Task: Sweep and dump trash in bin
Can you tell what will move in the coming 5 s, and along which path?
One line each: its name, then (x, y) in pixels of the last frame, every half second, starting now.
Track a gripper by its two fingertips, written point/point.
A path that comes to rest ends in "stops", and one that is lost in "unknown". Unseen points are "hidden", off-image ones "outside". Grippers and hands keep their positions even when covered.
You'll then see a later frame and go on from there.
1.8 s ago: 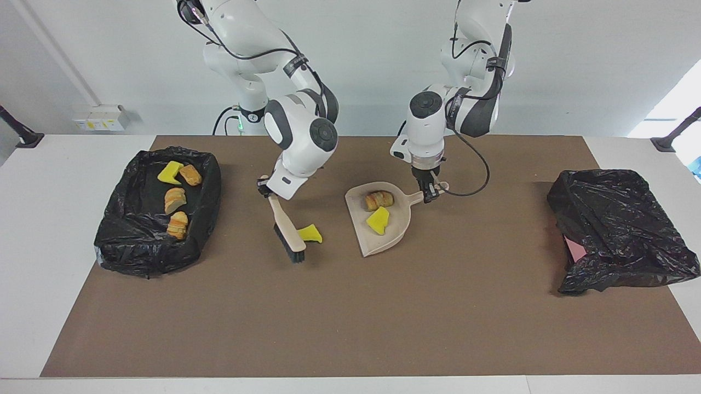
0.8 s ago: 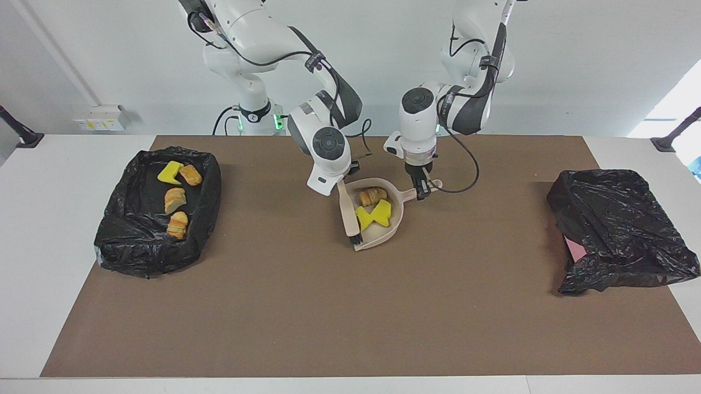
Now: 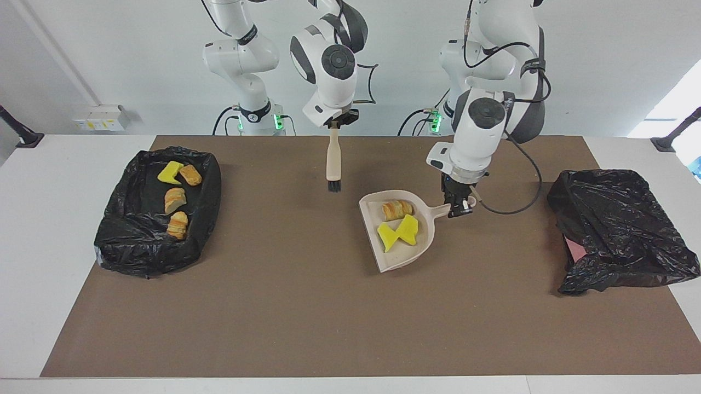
beige hand brush: (334, 156) (348, 156) (349, 159) stops
beige dustpan: (399, 228) (445, 232) (502, 220) (555, 210) (605, 206) (643, 205) (664, 202) (650, 198) (598, 209) (551, 223) (520, 226)
yellow sponge piece: (388, 236) (434, 243) (494, 230) (549, 221) (598, 218) (628, 223) (637, 241) (637, 260) stops
yellow sponge piece: (407, 230) (455, 233) (513, 224) (567, 215) (618, 208) (651, 208) (646, 216) (625, 224) stops
golden bread piece: (396, 209) (438, 211) (494, 201) (546, 193) (593, 190) (616, 195) (600, 201) (579, 196) hidden hidden (579, 196)
robot's left gripper: (448, 208)/(452, 216) (494, 209)/(501, 219) (555, 203)/(562, 213) (608, 195)/(615, 204) (666, 181)/(675, 190) outside outside outside (639, 157)/(651, 164) (570, 170)/(583, 173) (515, 173)/(527, 174)
robot's right gripper: (330, 126)/(338, 126) (344, 129)/(351, 129) (343, 131)/(350, 132) (346, 138)/(353, 138) (343, 145)/(364, 145) (319, 170)/(349, 172) (273, 188)/(306, 194) (192, 185)/(229, 190) (147, 129)/(186, 135) (145, 117)/(184, 122) (150, 118)/(188, 123)

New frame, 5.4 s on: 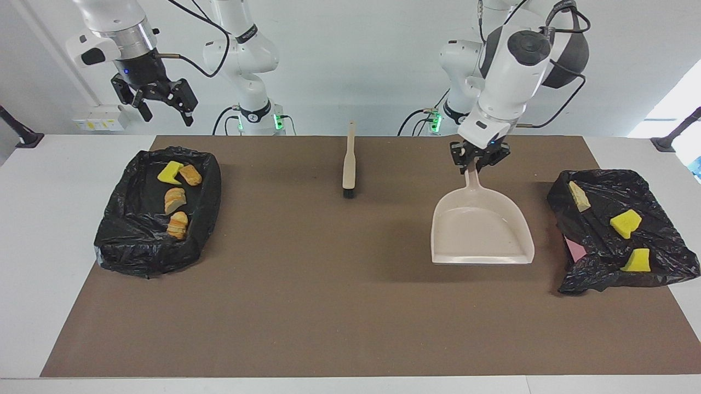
beige dustpan: (481, 223) (422, 238) (386, 251) (370, 259) stops
robot's left gripper: (464, 172)/(476, 172) (406, 185)/(417, 185) (373, 206)/(383, 206) (360, 214)/(373, 215) (372, 216)/(402, 215) (420, 224)/(453, 223) (480, 214)/(514, 217) (532, 195)/(568, 202) (546, 173)/(585, 178) (545, 151)/(584, 156) (547, 149)/(586, 151)

